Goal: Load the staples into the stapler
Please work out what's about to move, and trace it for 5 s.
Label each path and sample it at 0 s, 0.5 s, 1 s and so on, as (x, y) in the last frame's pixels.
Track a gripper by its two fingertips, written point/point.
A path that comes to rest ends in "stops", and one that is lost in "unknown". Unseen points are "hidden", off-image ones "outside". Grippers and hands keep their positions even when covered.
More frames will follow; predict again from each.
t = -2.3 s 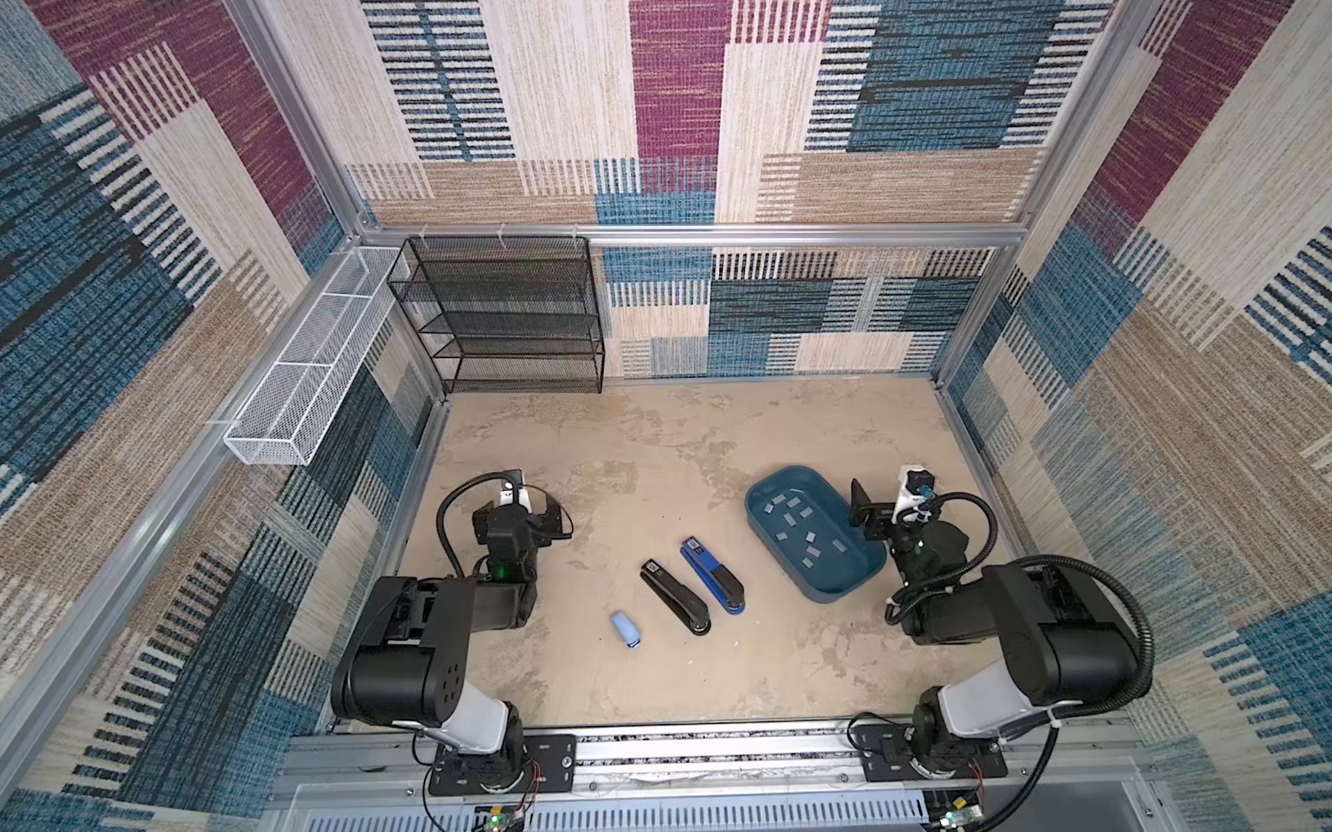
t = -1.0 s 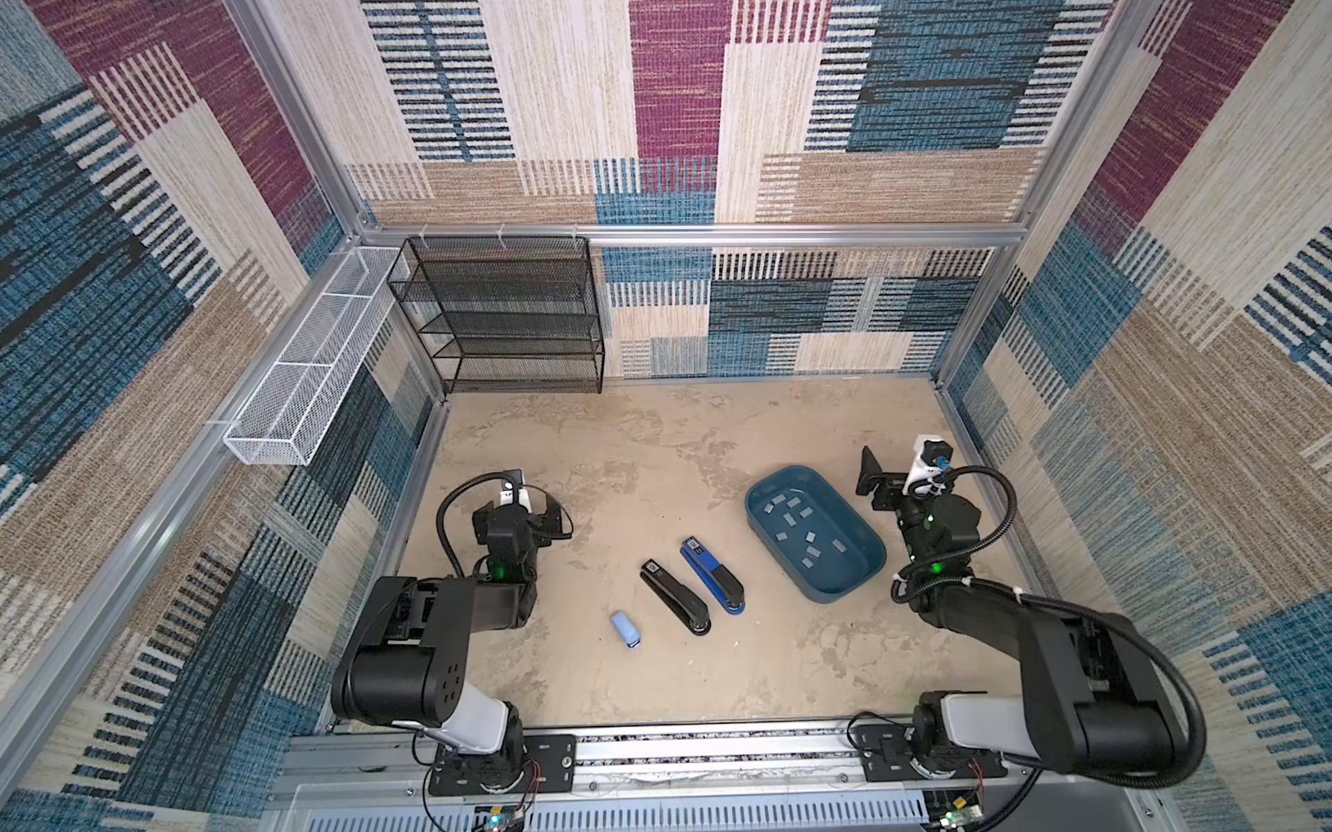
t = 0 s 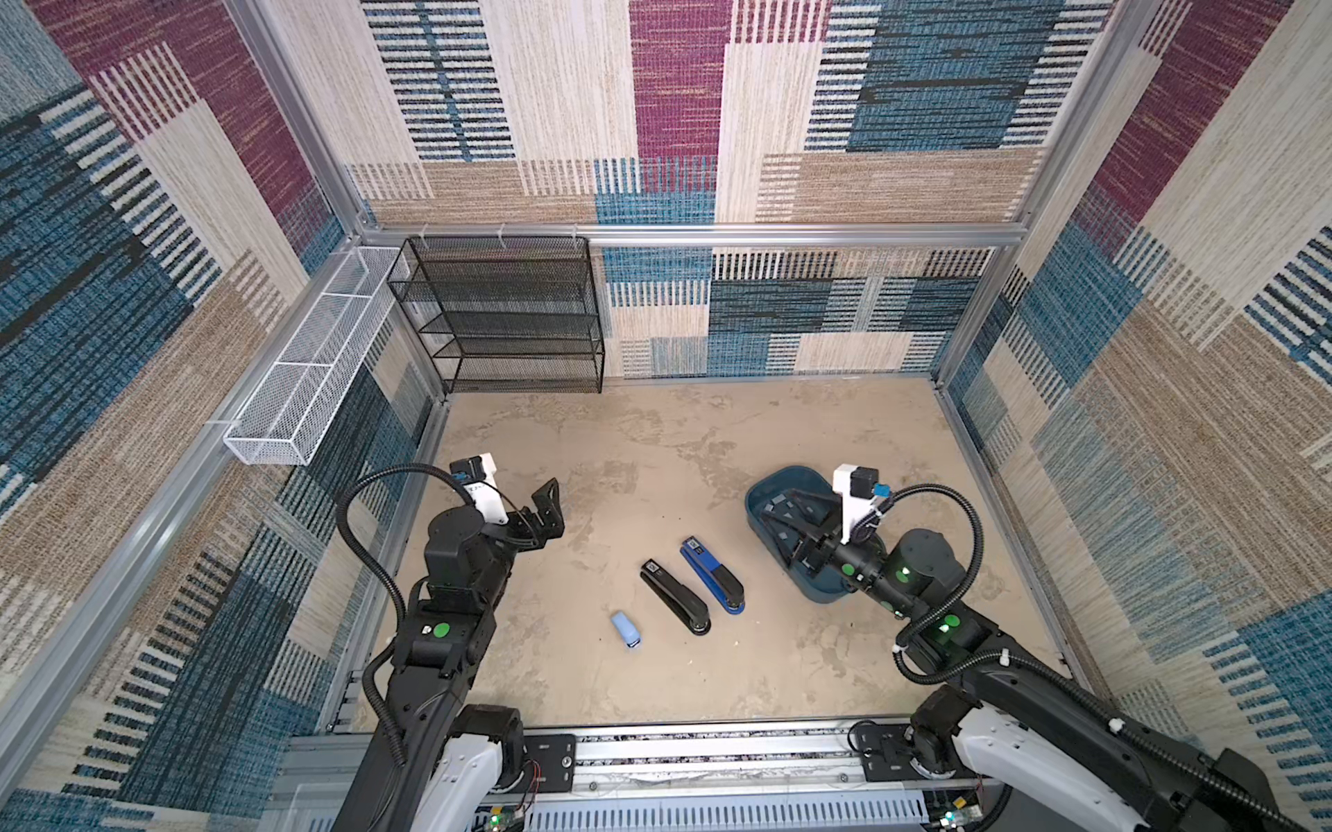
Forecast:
robot's left gripper: (499, 492)/(555, 482) (544, 485)/(590, 491) (649, 479)/(675, 518) (722, 528)/(712, 575) (734, 557)/(721, 589) (737, 568)/(723, 594) (736, 575)/(724, 595) stops
robot's right gripper: (761, 514)/(786, 494) (737, 573)/(764, 556) (726, 555)/(769, 547) (801, 498)/(849, 509) (828, 502)/(879, 519) stops

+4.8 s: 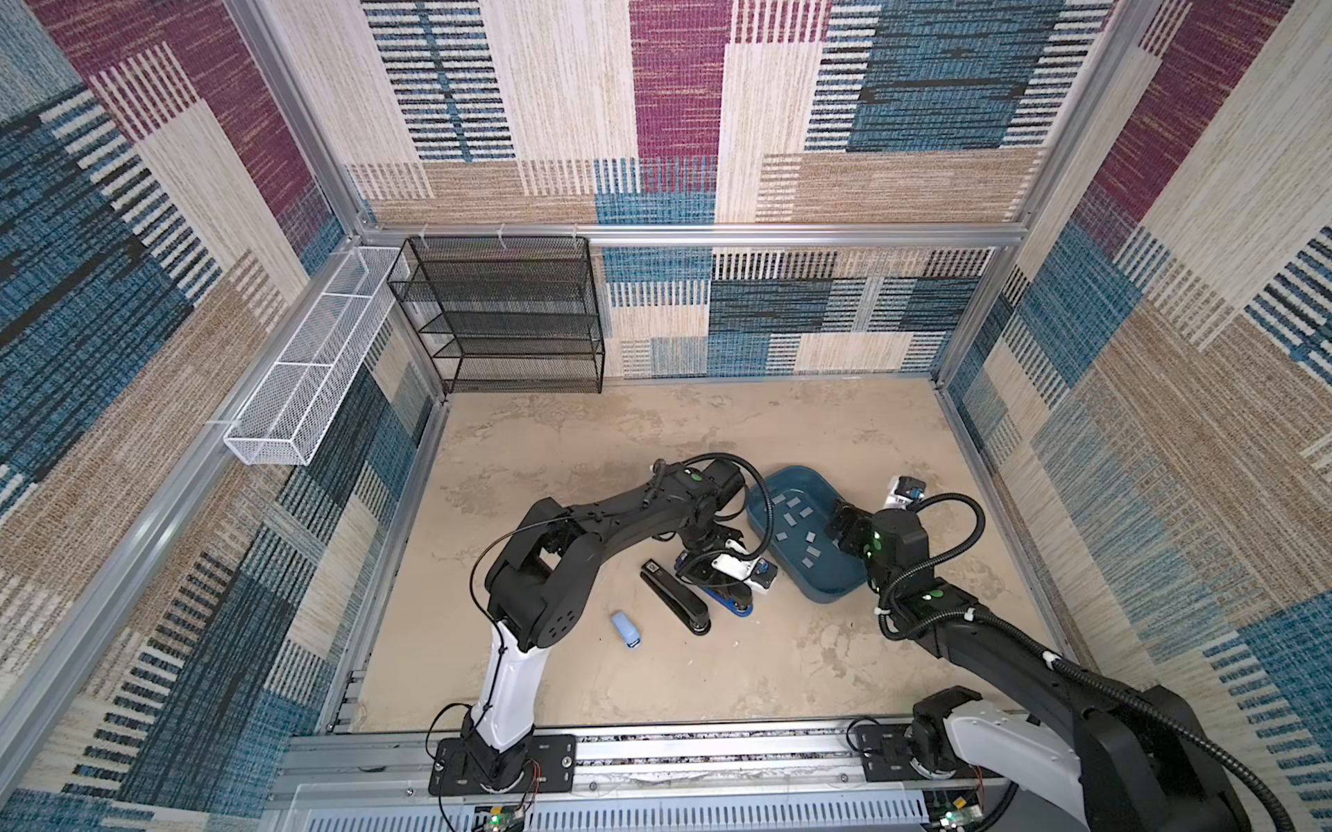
blue stapler: (718, 584) (715, 581) (697, 557) stops
robot's left gripper: (739, 579)/(726, 598) (734, 579)/(725, 591) (714, 550)/(706, 564) stops
robot's right gripper: (836, 501)/(885, 520) (830, 499)/(866, 507) (763, 557)/(776, 546) (731, 575)/(741, 564) (724, 574)/(732, 564) (719, 576)/(728, 563) (720, 572)/(725, 565) (724, 572)/(728, 565) (734, 585)/(739, 579) (727, 577)/(735, 568) (724, 573)/(737, 559)

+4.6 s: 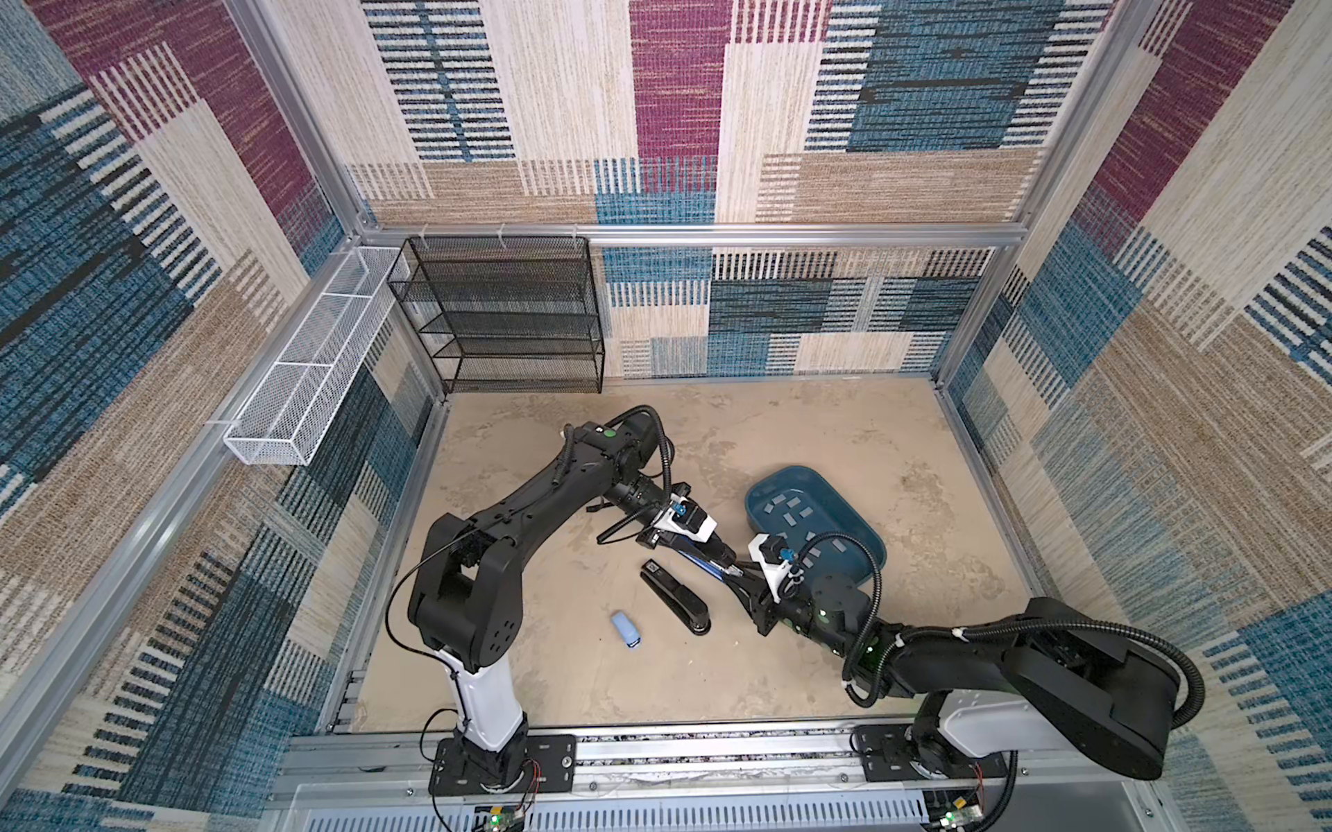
robot's left gripper: (719, 544)/(710, 560) (721, 546)/(711, 562) (719, 540)/(709, 556) (703, 527)/(695, 542) (699, 524)/(692, 538) (693, 526)/(687, 540) (688, 523)/(683, 537) (666, 527)/(666, 528) (662, 523)/(662, 525) (689, 520)/(687, 530) (698, 499)/(696, 517)
robot's right gripper: (724, 574)/(734, 564) (723, 573)/(736, 559) (720, 572)/(725, 565) (727, 583)/(733, 576) (732, 590)/(738, 584) (739, 598)/(745, 592) (741, 600)/(747, 594) (749, 599)/(755, 594) (749, 598)/(755, 593) (740, 587)/(748, 582) (736, 578)/(761, 561)

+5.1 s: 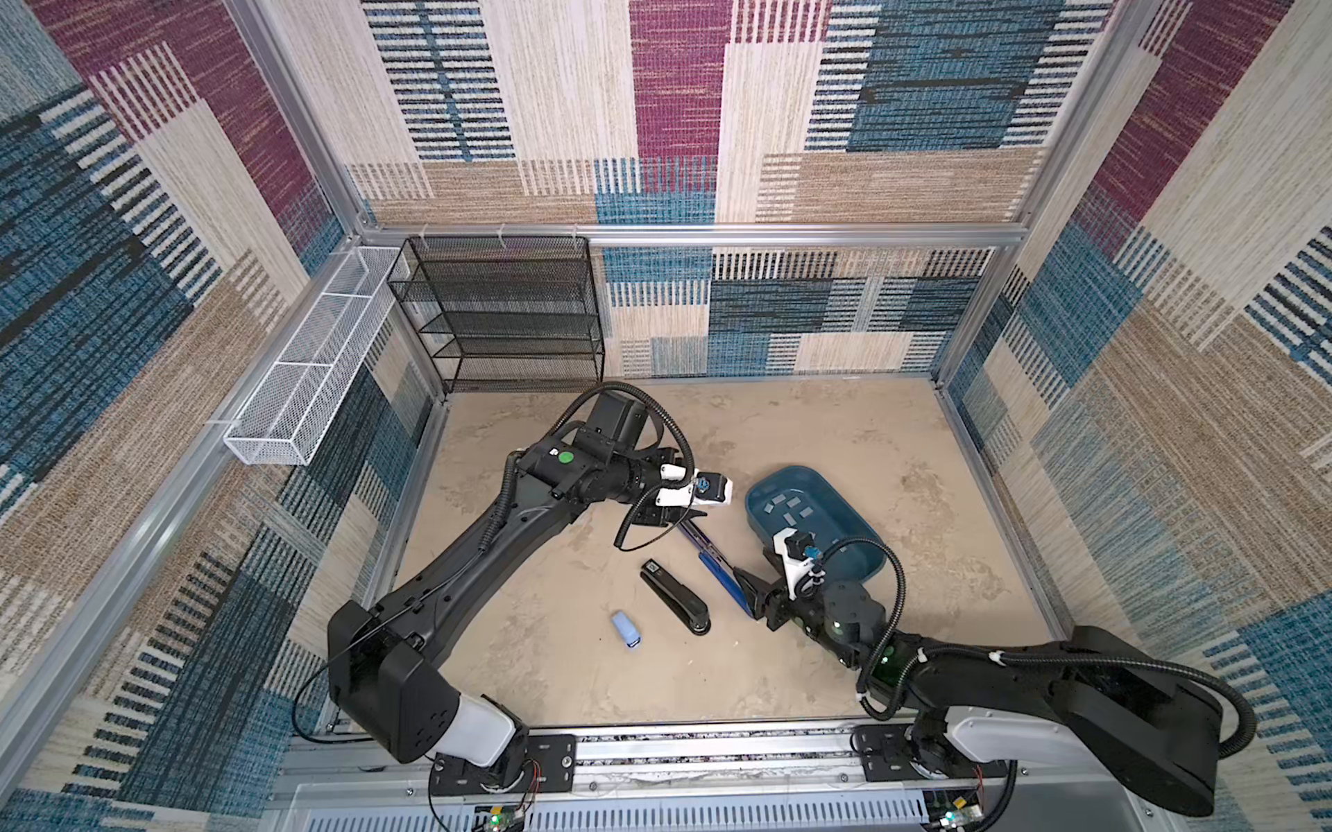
robot's left gripper: (709, 488)/(705, 514) (703, 562)/(689, 594) (707, 589)/(687, 622) (698, 592)/(679, 620) (694, 592)/(678, 614) (692, 594)/(683, 608) (700, 597)/(687, 616) (698, 597)/(689, 610) (706, 595)/(697, 608) (710, 592)/(701, 606) (719, 589)/(710, 604)
robot's right gripper: (735, 570)/(762, 552) (749, 570)/(784, 556) (758, 571)/(796, 563) (759, 571)/(797, 563) (760, 573)/(798, 565) (758, 576)/(796, 568) (754, 577)/(792, 568) (752, 593)/(777, 580) (733, 619)/(746, 600) (726, 617)/(739, 597) (723, 613)/(733, 596)

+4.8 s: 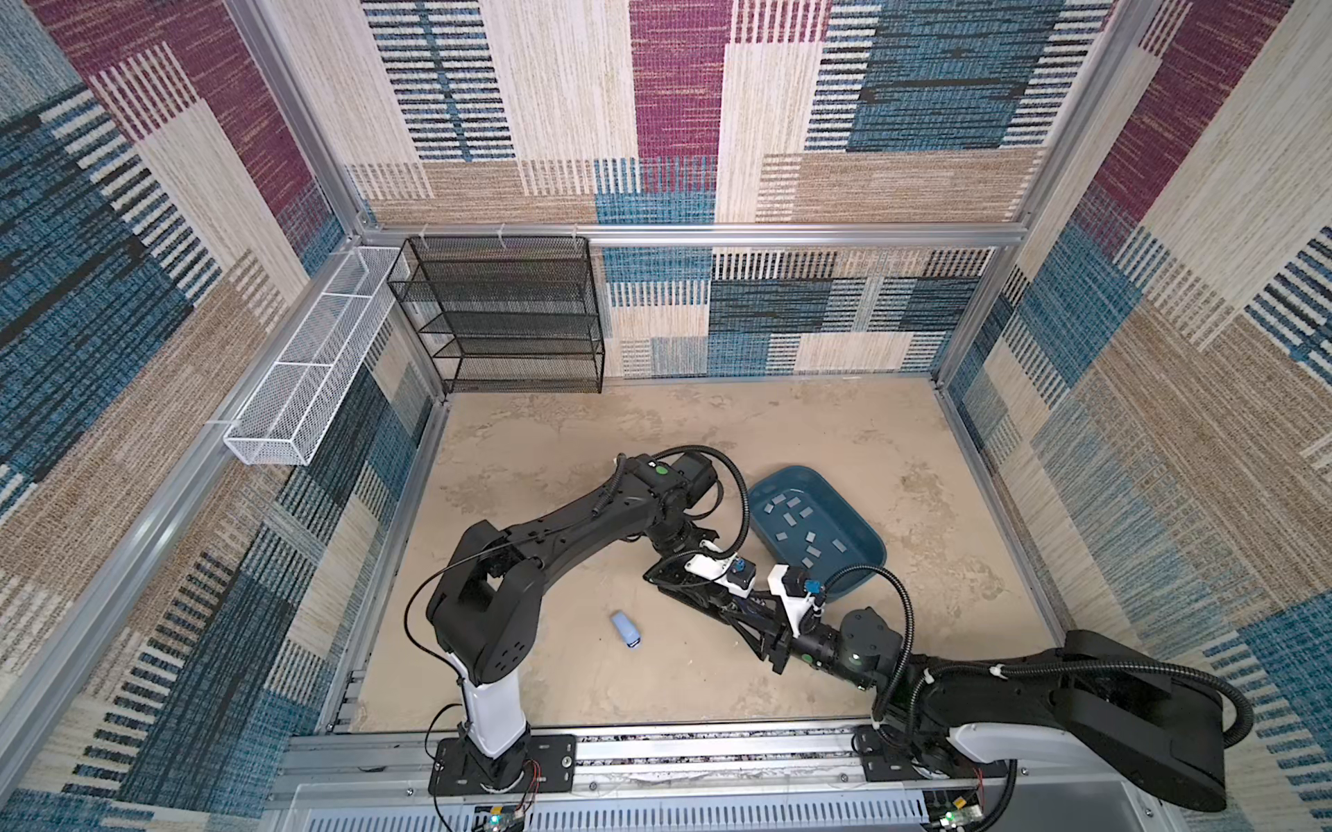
robot's left gripper: (716, 590)/(707, 604) (719, 591)/(710, 606) (717, 587)/(708, 601) (716, 582)/(707, 597) (724, 586)/(714, 601) (719, 577)/(710, 593) (693, 565)/(686, 580) (670, 566)/(664, 581) (665, 569)/(659, 584) (640, 566)/(634, 581) (630, 559)/(624, 574)
robot's right gripper: (725, 615)/(737, 596) (723, 606)/(727, 599) (722, 606)/(726, 599) (728, 618)/(732, 611) (713, 614)/(723, 598) (718, 615)/(722, 608) (724, 625)/(728, 619) (727, 635)/(732, 628) stops

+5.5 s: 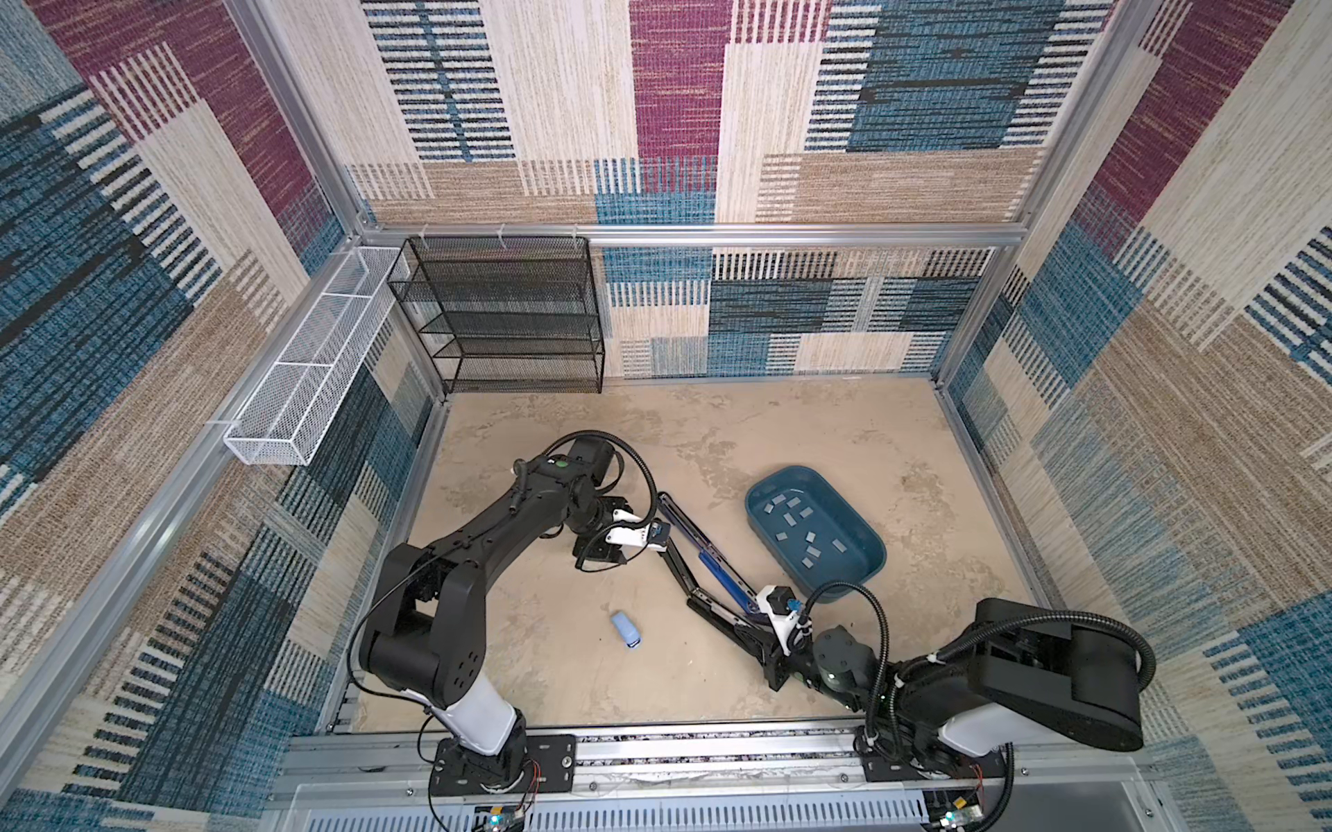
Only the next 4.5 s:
robot's left gripper: (630, 536)/(623, 562) (669, 528)/(659, 557) (658, 539)/(650, 562) (658, 542)/(647, 569) (666, 602)/(649, 625) (653, 613)/(633, 636) (642, 614)/(619, 642) (638, 613)/(618, 637) stops

